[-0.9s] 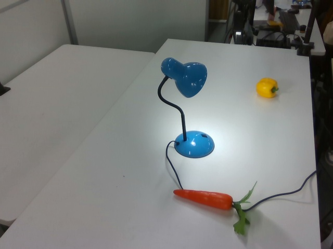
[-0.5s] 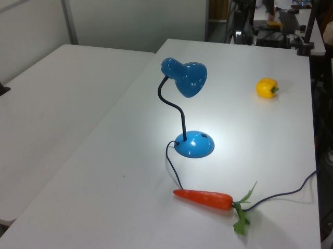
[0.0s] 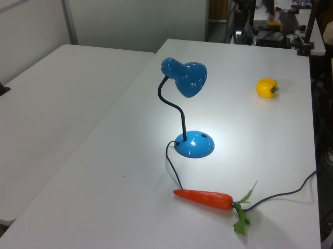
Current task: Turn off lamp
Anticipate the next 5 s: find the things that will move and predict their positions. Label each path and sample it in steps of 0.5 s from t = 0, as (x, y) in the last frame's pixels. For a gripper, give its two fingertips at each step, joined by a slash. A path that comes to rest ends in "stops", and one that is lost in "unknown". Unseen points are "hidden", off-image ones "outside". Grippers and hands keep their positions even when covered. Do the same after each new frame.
gripper: (246, 30)/(240, 40) (245, 35)/(241, 41) (243, 39)/(243, 39) (239, 45)/(239, 45) (234, 68)/(234, 68) (230, 98)/(230, 99) (228, 116)/(228, 116) (218, 126)/(218, 126) (209, 133)/(209, 133) (207, 134)/(207, 134) (207, 135)/(207, 135)

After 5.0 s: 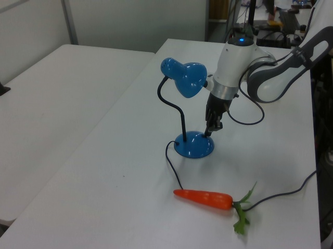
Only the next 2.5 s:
gripper: (207, 135)/(207, 135) (207, 135)/(207, 135) (219, 133)/(219, 133) (229, 100)/(229, 100) (236, 56)/(236, 56) (241, 44)/(241, 45)

